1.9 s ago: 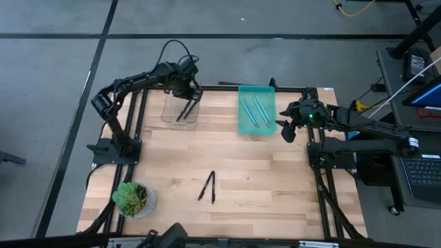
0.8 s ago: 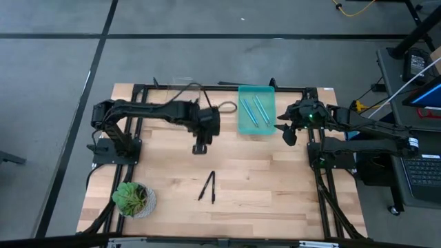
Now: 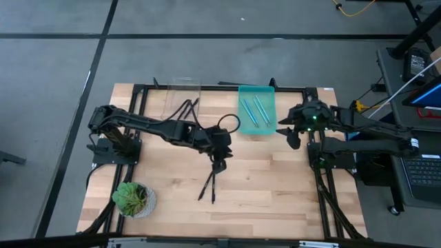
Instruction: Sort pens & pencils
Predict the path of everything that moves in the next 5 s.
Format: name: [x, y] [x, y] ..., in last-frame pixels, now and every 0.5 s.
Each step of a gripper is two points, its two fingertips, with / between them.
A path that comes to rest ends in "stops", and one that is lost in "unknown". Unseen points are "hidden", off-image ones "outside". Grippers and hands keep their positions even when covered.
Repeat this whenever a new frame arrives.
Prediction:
black pen: [205, 186] [205, 186] [205, 186] [205, 186] [205, 186] [205, 186] [205, 186] [205, 186] [205, 185] [204, 185] [204, 171]
robot's left gripper: [232, 152]/[232, 155] [230, 156]/[232, 159] [221, 177]/[224, 179] [209, 183]/[211, 184] [203, 184]/[208, 186] [203, 185]/[208, 187] [203, 184]/[208, 186] [203, 184]/[209, 187] [203, 188]/[208, 191] [200, 186]/[205, 189] [200, 185]/[201, 185]
robot's right gripper: [276, 132]/[279, 124] [280, 136]/[282, 128] [280, 138]/[282, 130] [280, 138]/[282, 130] [279, 138]/[281, 130] [262, 159]/[259, 150] [241, 180]/[237, 171] [231, 183]/[231, 182] [254, 174]/[254, 174] [268, 165]/[268, 165] [288, 155]/[288, 154]

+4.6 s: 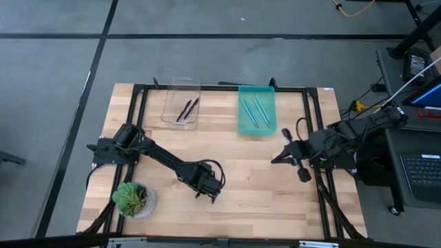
black pen: [204, 185] [204, 168] [205, 151] [199, 130] [190, 107] [187, 104] [185, 107] [186, 111] [186, 111] hidden [186, 111]
robot's left gripper: [199, 185]/[202, 187] [200, 183]/[201, 183] [204, 166]/[205, 167] [199, 122]/[200, 122] [189, 102]/[190, 102] [184, 103]/[185, 103] [183, 107]/[184, 107] [182, 106]/[186, 108] [188, 104]/[193, 105] [200, 121]/[206, 123] [205, 144]/[211, 147]
robot's right gripper: [272, 163]/[272, 163] [291, 153]/[291, 153] stops

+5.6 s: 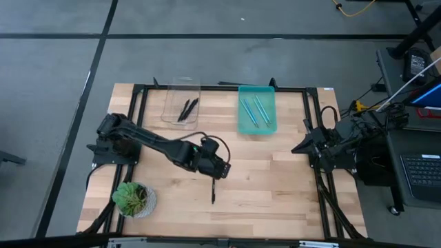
black pen: [214, 187] [214, 187] [213, 187] [213, 187] [211, 187] [212, 167] [203, 129] [182, 106] [182, 105] [182, 109] [181, 110]
robot's left gripper: [215, 157]/[221, 160] [217, 180]/[222, 183] [213, 183]/[219, 186] [210, 186]/[216, 188] [207, 186]/[208, 186] [212, 171]/[212, 171] [205, 120]/[205, 120] [180, 100]/[181, 100] [184, 100]/[185, 101] [181, 109]/[186, 111] [177, 118]/[182, 121]

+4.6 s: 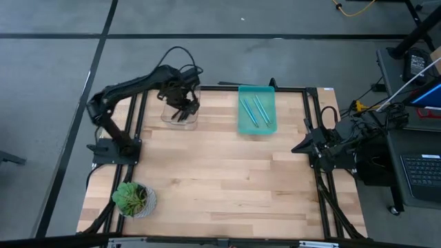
robot's left gripper: [180, 109]/[185, 111] [177, 121]/[181, 124] [180, 122]/[182, 126] [184, 135]/[183, 140] [177, 137]/[176, 142] [173, 138]/[171, 144] stops
robot's right gripper: [292, 152]/[292, 151] [292, 151]/[291, 150] [295, 144]/[294, 143] [297, 145]/[297, 144] [305, 140]/[304, 139] [293, 143]/[293, 142] [287, 142]/[286, 141] [280, 144]/[280, 143] stops

